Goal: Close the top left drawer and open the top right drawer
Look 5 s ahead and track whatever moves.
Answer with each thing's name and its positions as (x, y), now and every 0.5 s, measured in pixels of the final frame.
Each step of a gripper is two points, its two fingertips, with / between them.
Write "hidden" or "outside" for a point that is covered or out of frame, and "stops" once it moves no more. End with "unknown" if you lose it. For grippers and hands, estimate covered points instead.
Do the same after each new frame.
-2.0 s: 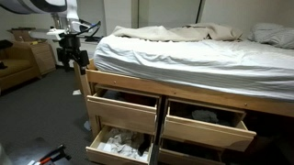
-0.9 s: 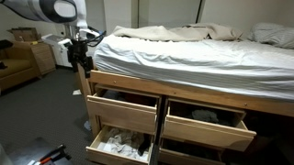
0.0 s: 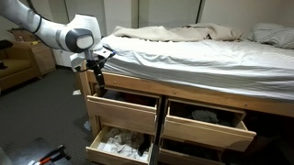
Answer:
gripper: (103, 89)/(99, 81) (121, 104)/(122, 94) (125, 112)/(127, 100) (121, 99)/(121, 89) (105, 103)/(103, 93) (104, 110)/(105, 99) (99, 113)/(101, 102) (109, 105)/(110, 94) (110, 105)/(112, 95) (122, 100)/(123, 90) (122, 101)/(124, 91)

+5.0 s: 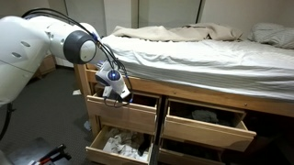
wooden drawer with red and grey clothes: (123, 111) (123, 111) (123, 111) (123, 111) (124, 110) (124, 110) (125, 110) (126, 110) (127, 110) stops
gripper: (122, 101)/(124, 91) (121, 103)/(124, 93) (117, 108)/(120, 99) (119, 116)/(122, 106) (126, 111)/(127, 102) (127, 110)/(129, 100) (123, 115)/(126, 106) (132, 118)/(134, 109) (135, 108)/(137, 99) (135, 111)/(138, 102) (135, 114)/(139, 106)

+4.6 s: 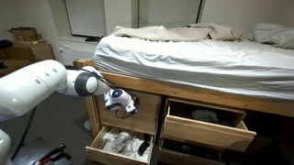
gripper: (136, 113)/(139, 104) (135, 115)/(139, 106) (133, 117)/(138, 109) (142, 134)/(149, 126) (156, 154)/(169, 143) (176, 151)/(186, 134) (178, 144)/(185, 127) (197, 112)/(198, 97) (196, 105)/(196, 91) (183, 93)/(181, 81) (169, 100)/(168, 88)

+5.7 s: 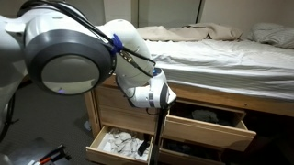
gripper: (166, 112)/(166, 100) (168, 111)/(167, 100) (165, 110)/(166, 99) (169, 117)/(171, 107) (168, 117)/(171, 107) (171, 119)/(175, 110) (171, 120)/(176, 111) (172, 122)/(176, 113) (172, 121)/(176, 111) (170, 123)/(173, 113) (169, 125)/(173, 115)

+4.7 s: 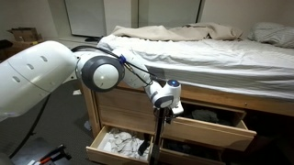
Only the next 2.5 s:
wooden drawer with dark clothes: (207, 127) (207, 127) (208, 130) (209, 133) (211, 136) (212, 139)
gripper: (169, 123)/(173, 114) (168, 126)/(172, 117) (167, 128)/(171, 119) (165, 144)/(170, 136) (165, 149)/(171, 140) (180, 128)/(187, 119)

